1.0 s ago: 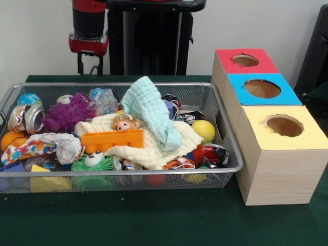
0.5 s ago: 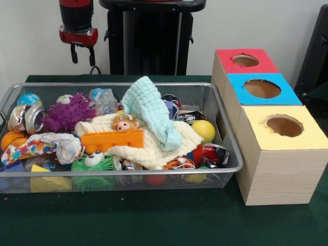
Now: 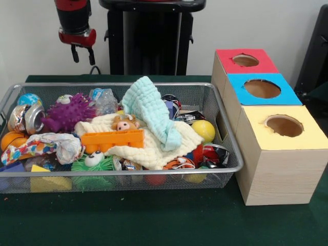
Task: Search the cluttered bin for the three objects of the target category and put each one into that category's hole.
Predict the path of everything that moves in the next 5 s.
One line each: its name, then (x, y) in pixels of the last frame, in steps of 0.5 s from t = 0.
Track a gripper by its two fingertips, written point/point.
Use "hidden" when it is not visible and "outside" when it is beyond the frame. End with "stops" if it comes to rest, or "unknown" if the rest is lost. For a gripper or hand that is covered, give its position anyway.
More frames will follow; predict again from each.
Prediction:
gripper: (89, 65)/(77, 63) (88, 75)/(76, 73) (81, 80)/(69, 78) (69, 87)/(57, 84) (62, 89)/(51, 86) (61, 91)/(50, 88) (48, 87)/(36, 83) (35, 81)/(24, 76) (34, 76)/(22, 72) (26, 71)/(14, 66) (13, 67)/(1, 61)

